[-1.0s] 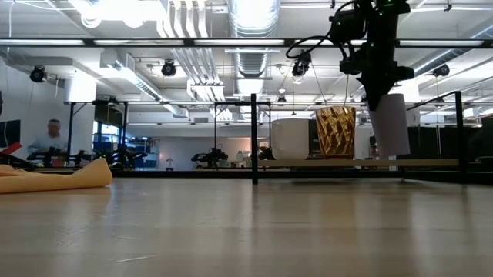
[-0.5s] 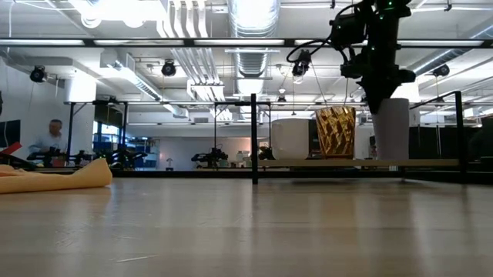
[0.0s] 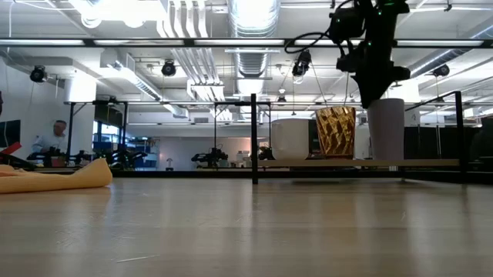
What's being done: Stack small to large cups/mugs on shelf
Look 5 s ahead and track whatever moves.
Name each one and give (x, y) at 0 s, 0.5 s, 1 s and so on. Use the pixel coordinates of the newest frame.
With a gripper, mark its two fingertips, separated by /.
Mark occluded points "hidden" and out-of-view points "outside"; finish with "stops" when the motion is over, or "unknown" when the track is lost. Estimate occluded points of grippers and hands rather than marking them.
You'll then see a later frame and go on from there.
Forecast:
robot's left gripper: outside outside outside outside outside outside (110, 8)/(108, 2) (120, 31)/(118, 25) (123, 76)/(121, 71) (123, 81)/(121, 76) (125, 83)/(123, 79)
robot's right gripper: (366, 109)/(369, 109) (361, 65)/(364, 67) outside outside outside outside/(385, 1) (388, 13)/(385, 19) (388, 21)/(385, 27) (382, 48)/(380, 54) (383, 54)/(381, 59) (384, 77)/(382, 82)

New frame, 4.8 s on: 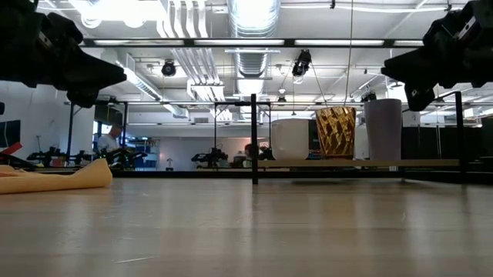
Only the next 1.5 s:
robot's right gripper: (383, 66)/(381, 70) (385, 84)/(383, 88) stops

